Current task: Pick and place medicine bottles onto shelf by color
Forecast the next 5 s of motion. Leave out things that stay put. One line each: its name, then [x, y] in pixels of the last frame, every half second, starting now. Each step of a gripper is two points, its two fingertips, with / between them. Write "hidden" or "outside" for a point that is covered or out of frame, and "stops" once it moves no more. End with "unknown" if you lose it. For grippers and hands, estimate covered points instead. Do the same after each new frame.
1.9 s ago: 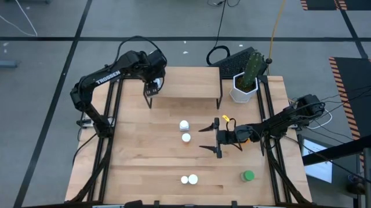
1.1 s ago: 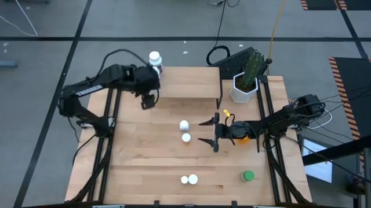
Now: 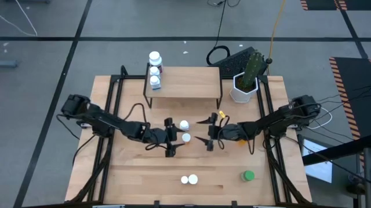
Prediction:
orange pill bottle with white cap: [186, 139] [186, 139] [187, 139] [187, 139] [187, 139] [187, 139] [187, 139] [186, 130] [185, 108] [185, 87] [182, 70]
robot's left gripper: [185, 132]/[185, 144] [189, 134]/[190, 146] [189, 133]/[190, 145] [189, 131]/[189, 143] [189, 133]/[189, 143] [189, 132]/[189, 144] [189, 131]/[190, 144] [188, 133]/[189, 143] [190, 131]/[191, 140] [185, 86]/[189, 94] [175, 57]/[181, 64]

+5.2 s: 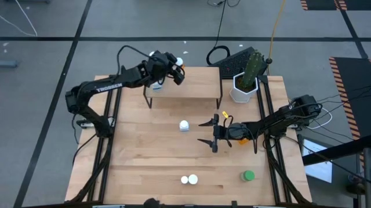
orange pill bottle with white cap: [180, 64] [177, 66] [175, 69] [175, 69] [176, 72] hidden hidden hidden hidden [173, 68] [173, 68]
robot's left gripper: [176, 59]/[182, 65] [173, 61]/[179, 66] [172, 64]/[178, 70] [172, 64]/[178, 70] [172, 66]/[178, 73] [174, 64]/[180, 73] [174, 67]/[178, 75] [171, 62]/[175, 70] [172, 60]/[176, 68] [187, 95]/[188, 105] [186, 118]/[187, 128]

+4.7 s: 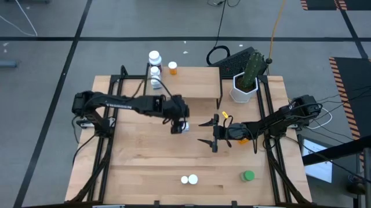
square white bottle with blue label: [184, 126] [184, 126] [184, 126] [182, 114] [178, 94] [174, 75] stops
robot's left gripper: [187, 111]/[187, 120] [186, 118]/[186, 130] [185, 119]/[186, 129] [189, 120]/[189, 127] [186, 84]/[187, 92] [174, 73]/[176, 79] [174, 72]/[176, 80] [172, 70]/[175, 79] [170, 68]/[172, 77] [170, 67]/[173, 77] [173, 85]/[176, 96]

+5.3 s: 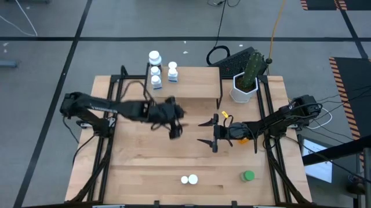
orange pill bottle with white cap: [193, 179] [193, 179] [193, 179] [193, 179] [194, 178] [193, 159] [185, 116] [177, 85] stops
robot's left gripper: [187, 112]/[188, 124] [194, 157]/[191, 169] [200, 173]/[199, 185] [197, 173]/[195, 188] [197, 174]/[195, 184] [199, 161]/[199, 171] [185, 104]/[189, 112] [174, 79]/[180, 84] [173, 79]/[179, 85] stops
robot's right gripper: [197, 139]/[198, 126] [198, 142]/[197, 130] [202, 154]/[200, 141] stops

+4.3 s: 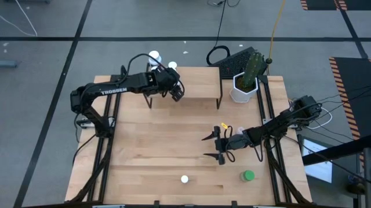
small round white bottle: [184, 180] [184, 180] [184, 180] [184, 180] [184, 180] [184, 180] [184, 180] [185, 172] [187, 160] [190, 122] [190, 73]
robot's left gripper: [173, 78]/[179, 85] [171, 78]/[178, 85] [182, 107]/[186, 115] [173, 130]/[178, 135] [173, 126]/[178, 132] [181, 119]/[185, 125] [187, 116]/[191, 123] [188, 116]/[191, 123] [184, 121]/[187, 128] [162, 110]/[166, 117] [156, 93]/[162, 99]
robot's right gripper: [203, 153]/[202, 141] [203, 153]/[202, 141] [203, 154]/[202, 142] [198, 166]/[195, 153] [193, 170]/[189, 157] [189, 177]/[188, 163] [185, 185]/[184, 172] [185, 185]/[184, 177] [186, 181]/[185, 175] [187, 121]/[187, 115] [190, 68]/[191, 63]

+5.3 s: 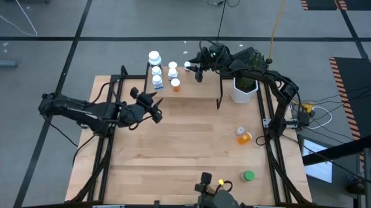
small bottle with translucent cap: [240, 131] [240, 131] [240, 131] [240, 131] [240, 131] [240, 131] [240, 131] [240, 130] [240, 129] [239, 124] [234, 111]
robot's left gripper: [158, 92]/[163, 98] [157, 89]/[163, 94] [160, 89]/[165, 95] [175, 103]/[177, 111] [208, 117]/[208, 125] [234, 125]/[233, 133] [244, 124]/[243, 136] [243, 124]/[242, 133] [243, 127]/[242, 133] [243, 120]/[242, 125] [238, 104]/[238, 110]
robot's right gripper: [187, 66]/[188, 62] [187, 68]/[188, 64] [186, 69]/[188, 62] [197, 83]/[199, 76] [217, 116]/[219, 108] [230, 102]/[235, 95] [234, 98]/[240, 92] [235, 97]/[240, 90] [235, 97]/[240, 90] [235, 97]/[240, 90] [238, 96]/[244, 89]

